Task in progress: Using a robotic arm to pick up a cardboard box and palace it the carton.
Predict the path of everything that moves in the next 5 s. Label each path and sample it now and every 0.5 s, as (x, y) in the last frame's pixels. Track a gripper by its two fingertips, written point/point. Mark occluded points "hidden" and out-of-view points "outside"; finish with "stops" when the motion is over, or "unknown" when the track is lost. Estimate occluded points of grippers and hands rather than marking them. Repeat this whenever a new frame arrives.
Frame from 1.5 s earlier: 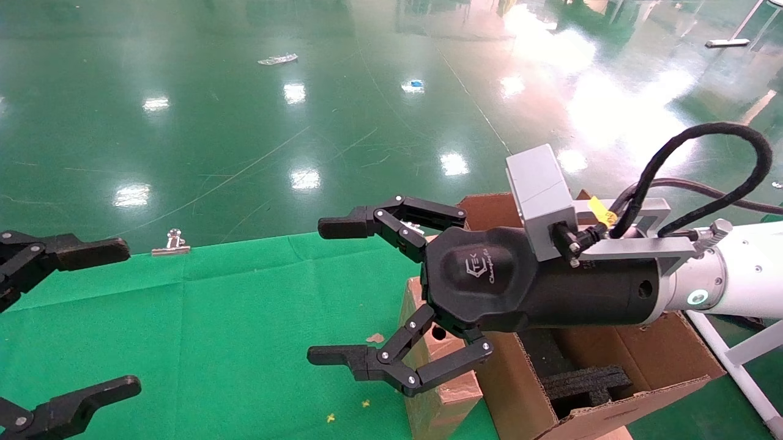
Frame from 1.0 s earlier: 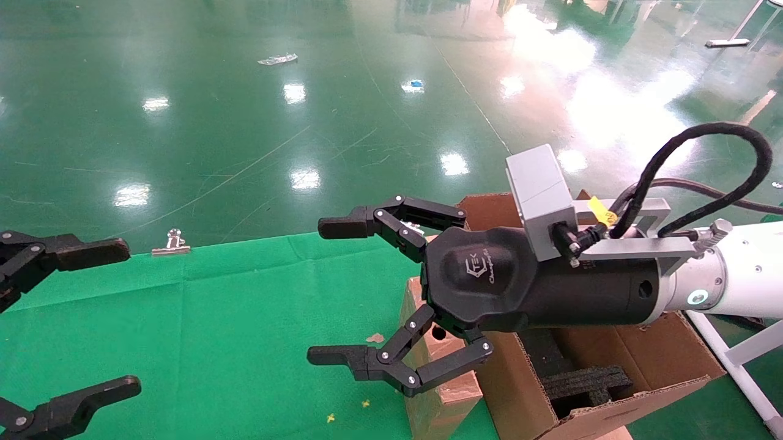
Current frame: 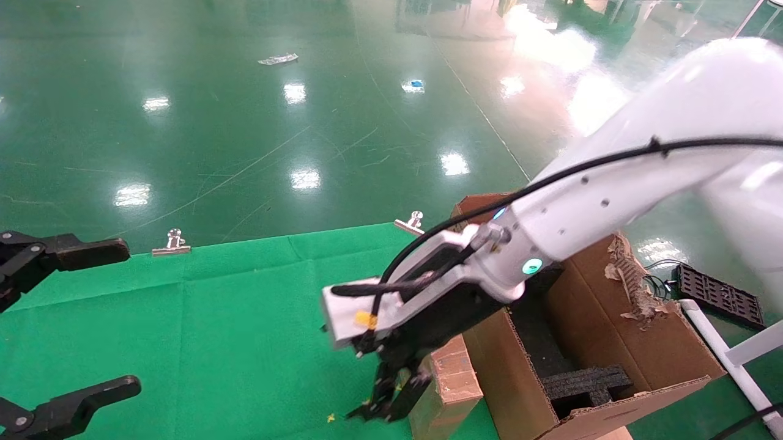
small taped cardboard box: (434, 357) (434, 357) (434, 357) (434, 357) (435, 357) (439, 357) (443, 357) (461, 348) (530, 305) (598, 262) (622, 272)
robot's left gripper: outside/(28, 309) outside/(28, 309) outside/(28, 309) outside/(28, 309) outside/(28, 309) outside/(28, 309) (41, 436)/(36, 314) (59, 405)/(55, 329) (68, 374)/(66, 352) (68, 366)/(68, 359) (68, 373)/(66, 353)
robot's right gripper: (356, 407)/(337, 338) (423, 353)/(402, 292) (458, 365)/(437, 307) (435, 342)/(447, 290) (422, 352)/(456, 317) (430, 369)/(463, 334) (437, 377)/(465, 346) (434, 339)/(449, 322) (493, 158)/(502, 152) (610, 198)/(620, 195) (624, 269)/(634, 266)

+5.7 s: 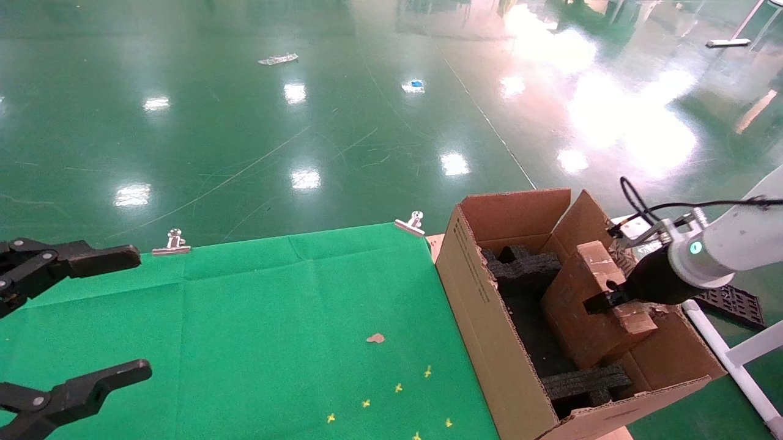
small taped cardboard box: (595, 306) (588, 308) (582, 310) (582, 319) (565, 328) stops
robot's left gripper: (55, 414)/(50, 324) outside/(32, 311) outside/(28, 309) stops
robot's right gripper: (599, 305)/(607, 303) (583, 316)/(589, 314) (583, 318)/(591, 316) (579, 312)/(596, 307) (562, 243)/(593, 233) (560, 151)/(598, 132) (496, 165)/(528, 141) (416, 211)/(440, 176) (358, 262)/(375, 210) (328, 328)/(336, 244) (327, 366)/(329, 262)

